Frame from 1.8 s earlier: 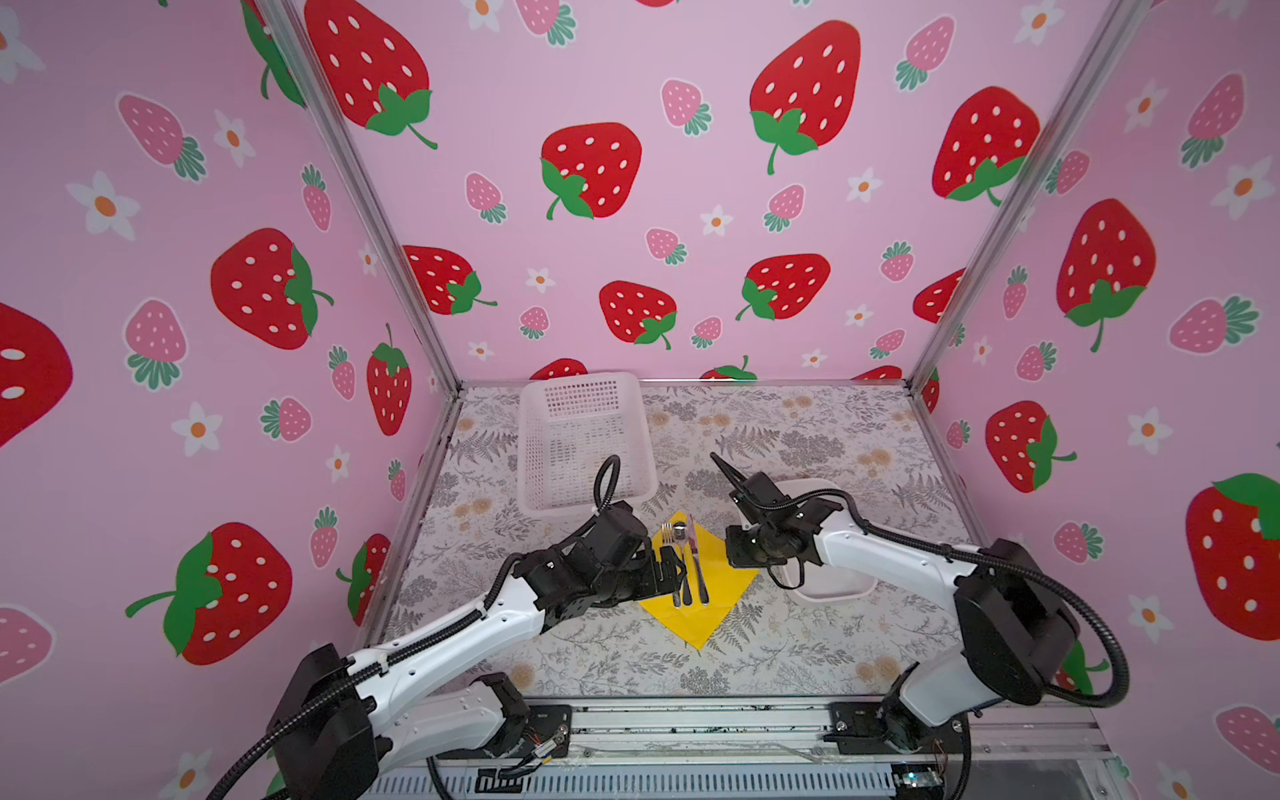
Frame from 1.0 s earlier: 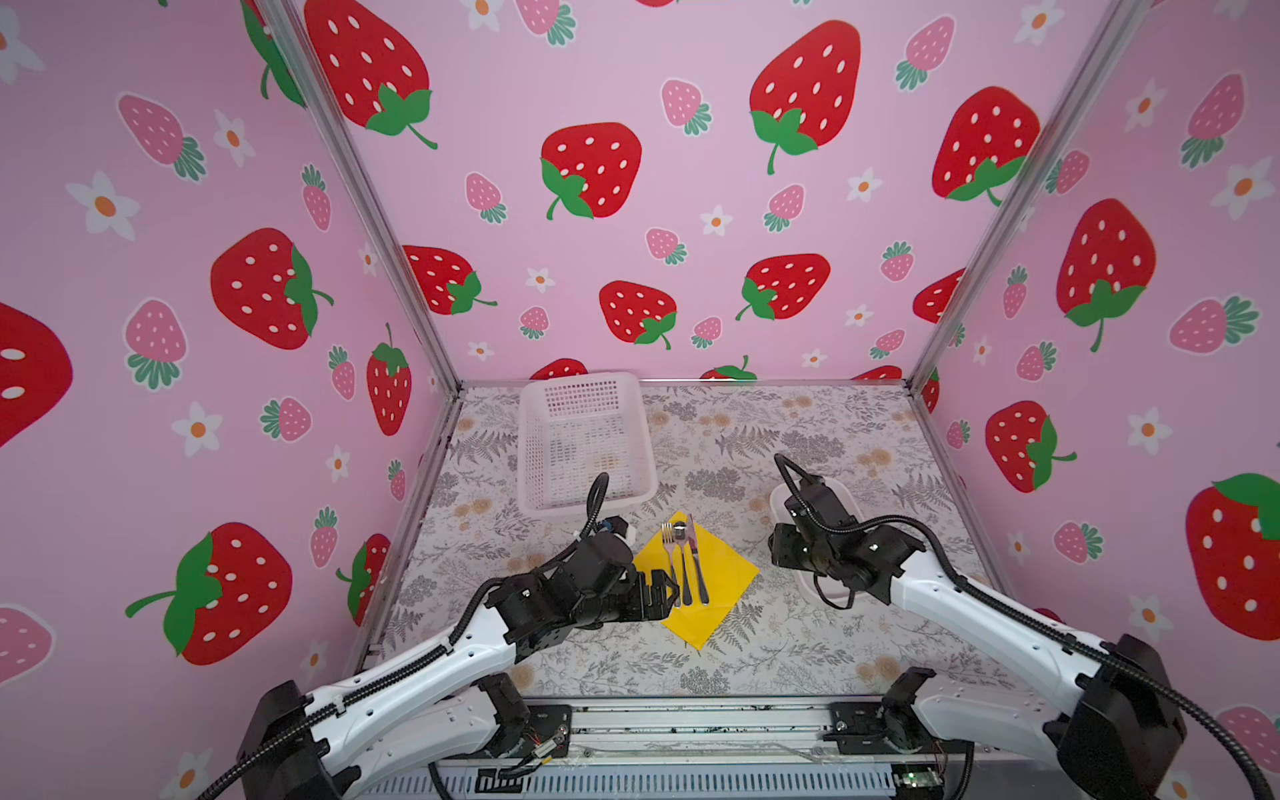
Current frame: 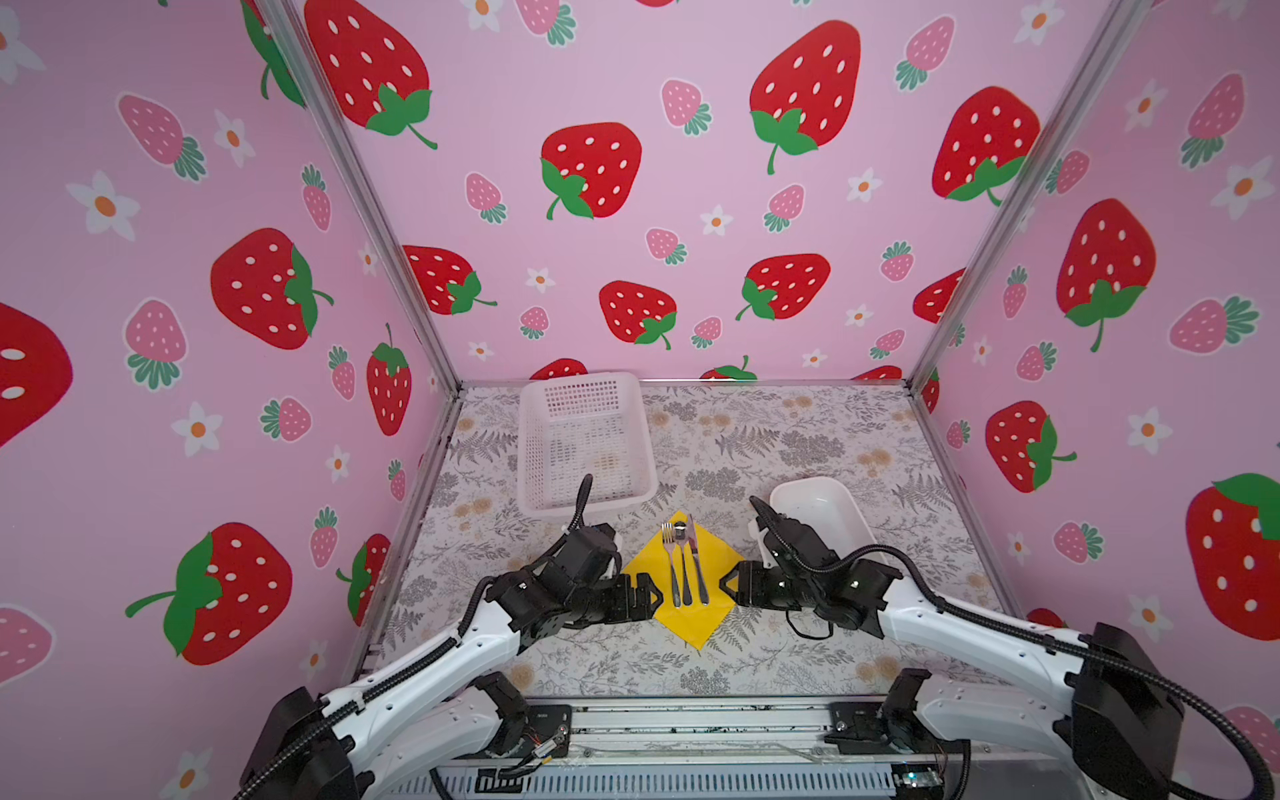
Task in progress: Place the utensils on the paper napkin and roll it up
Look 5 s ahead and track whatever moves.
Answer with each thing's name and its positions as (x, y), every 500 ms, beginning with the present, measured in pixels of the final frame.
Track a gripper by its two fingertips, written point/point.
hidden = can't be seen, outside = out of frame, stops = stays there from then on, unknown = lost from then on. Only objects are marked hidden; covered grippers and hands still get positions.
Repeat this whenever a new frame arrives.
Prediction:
left gripper: (654, 614)/(654, 580) (657, 621)/(656, 585) (660, 624)/(658, 590) (656, 626)/(654, 590) (662, 620)/(660, 586) (662, 620)/(660, 588) (661, 619)/(659, 587) (660, 618)/(658, 586) (666, 616)/(662, 594) (686, 606)/(680, 588) (693, 608)/(687, 591)
right gripper: (732, 598)/(724, 578) (724, 640)/(712, 620) (714, 658)/(700, 638) (698, 648)/(684, 632) (696, 622)/(682, 606) (706, 642)/(692, 628) (702, 629)/(686, 612) (696, 615)/(681, 597) (698, 612)/(686, 596) stops

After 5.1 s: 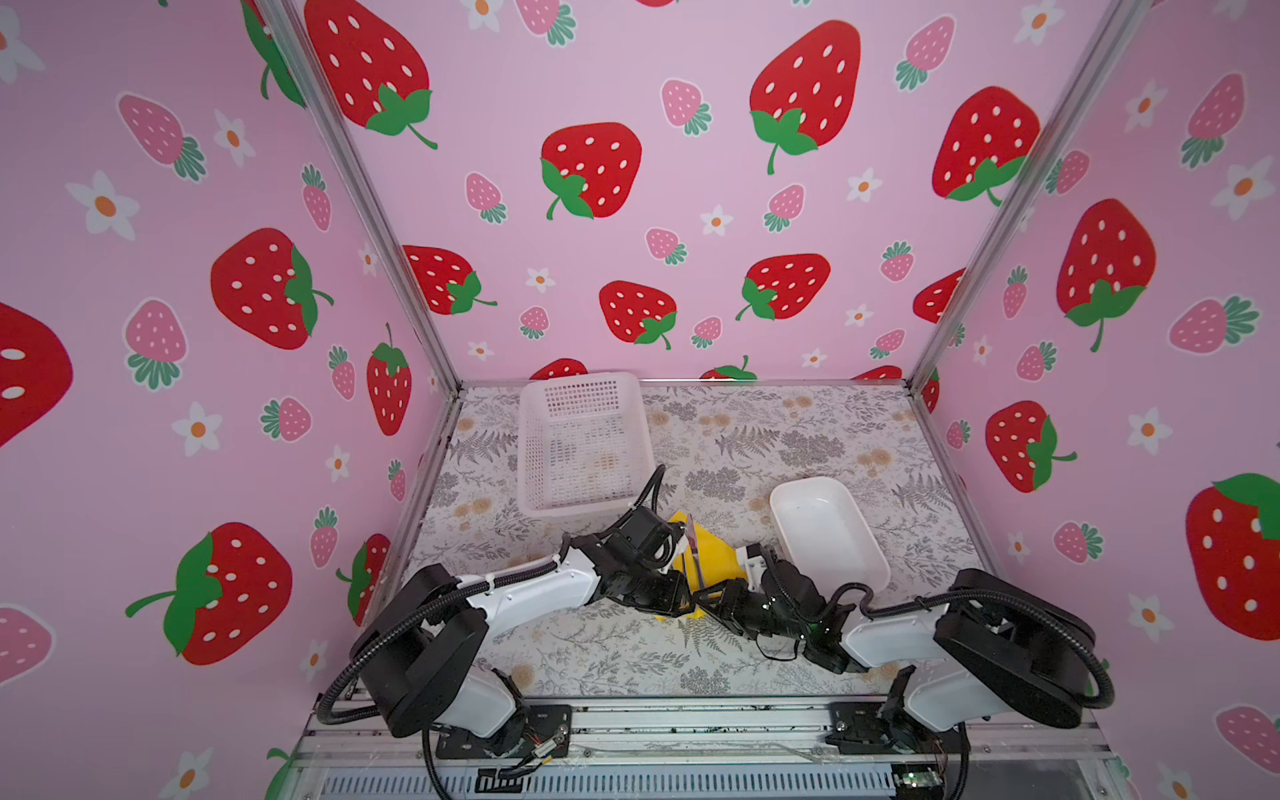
right gripper: (704, 610)/(692, 596) (706, 606)/(696, 594) (714, 606)/(704, 594) (720, 615)/(711, 601) (718, 620)/(710, 608) (718, 627)/(710, 615) (704, 618)/(696, 608) (697, 611)/(690, 601) (696, 604)/(690, 594) stops

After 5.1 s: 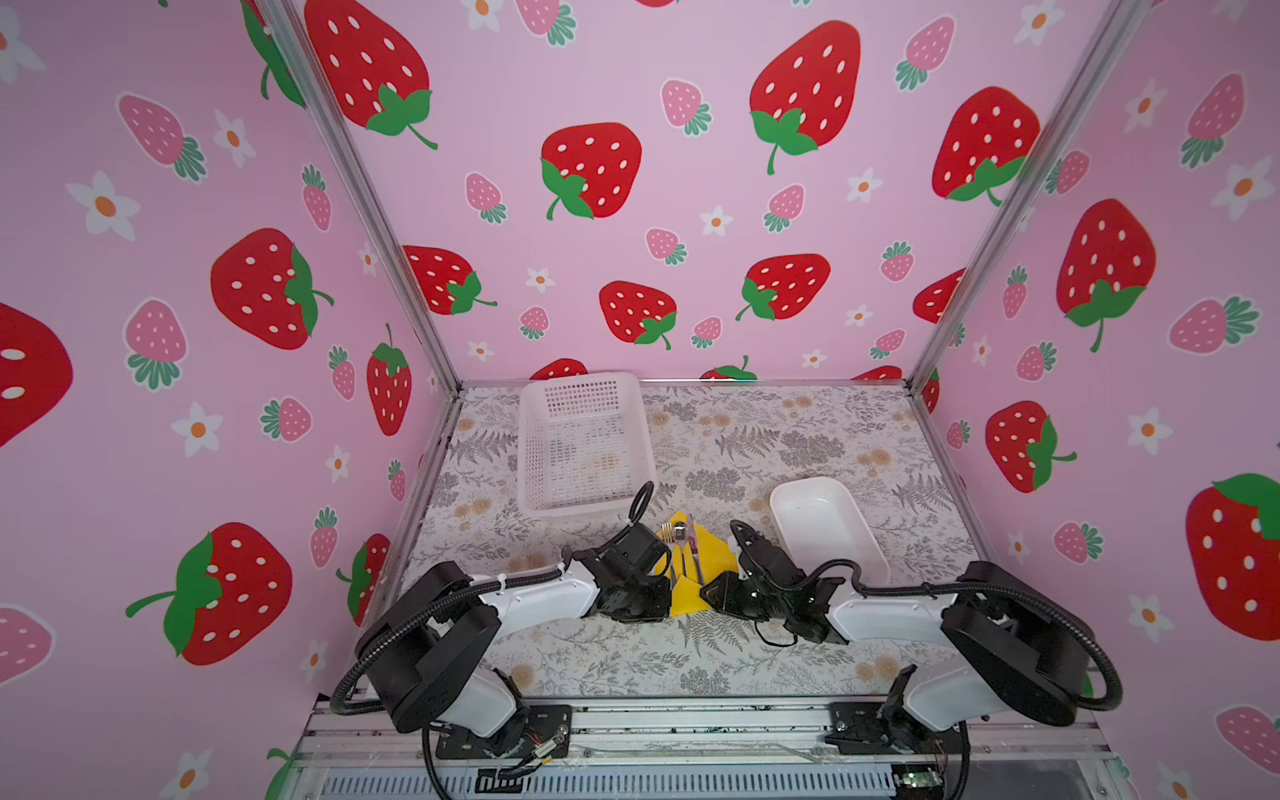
white rectangular tray: (828, 536) (828, 536) (833, 533) (843, 528) stops
left gripper: (670, 612)/(668, 594) (670, 612)/(668, 594) (670, 612)/(668, 594) (670, 612)/(668, 594) (670, 612)/(668, 594) (670, 612)/(668, 594) (680, 610)/(679, 592) (702, 605)/(700, 589) (711, 602)/(709, 586) stops
right gripper: (706, 602)/(700, 590) (725, 605)/(720, 594) (756, 597)/(752, 585) (801, 581)/(797, 569) (736, 599)/(728, 585) (722, 607)/(717, 593) (724, 608)/(720, 594) (724, 608)/(720, 594) (738, 600)/(733, 585) (761, 585)/(754, 570) (767, 578)/(758, 562)

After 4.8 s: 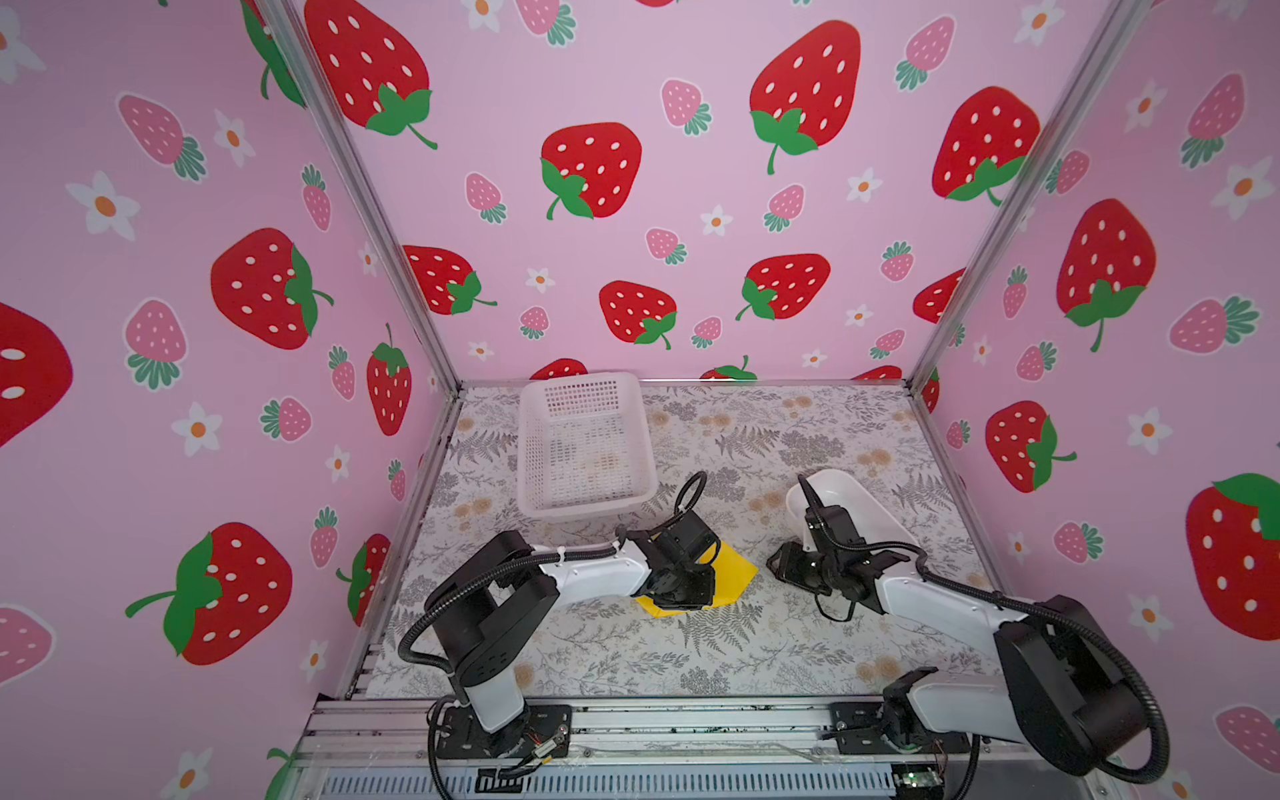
right gripper: (776, 576)/(768, 560) (749, 583)/(738, 566) (738, 593)/(725, 575) (736, 594)/(720, 576) (737, 583)/(722, 564) (733, 577)/(718, 560) (727, 576)/(716, 565) (715, 578)/(706, 569) stops

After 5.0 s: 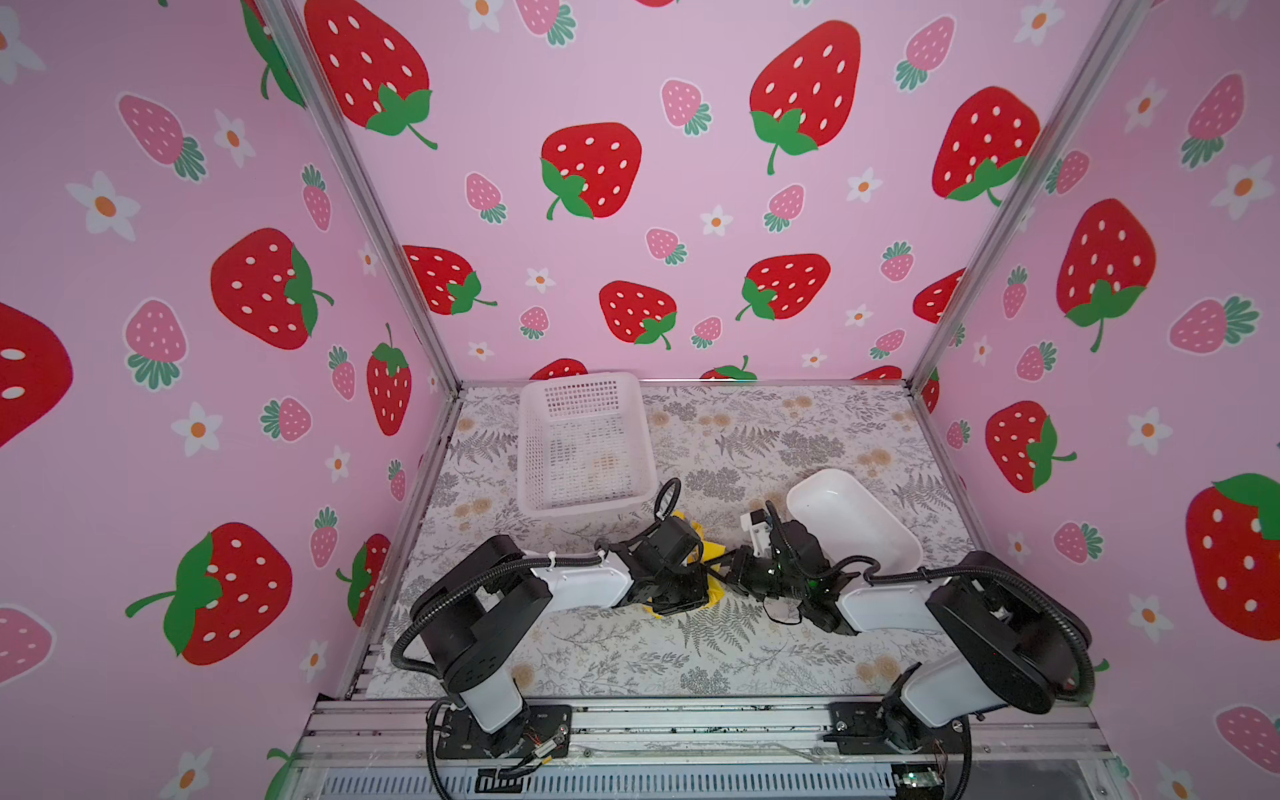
left gripper: (708, 602)/(704, 586) (701, 599)/(697, 581) (676, 584)/(677, 569) (672, 572)/(674, 561) (674, 570)/(676, 560) (669, 573)/(669, 564) (665, 574)/(665, 566) stops
right gripper: (712, 574)/(704, 566) (714, 576)/(706, 568) (692, 571)/(685, 563) (686, 573)/(680, 567) (686, 574)/(680, 568) (710, 578)/(701, 567) (720, 586)/(710, 574) (716, 596)/(707, 587) stops

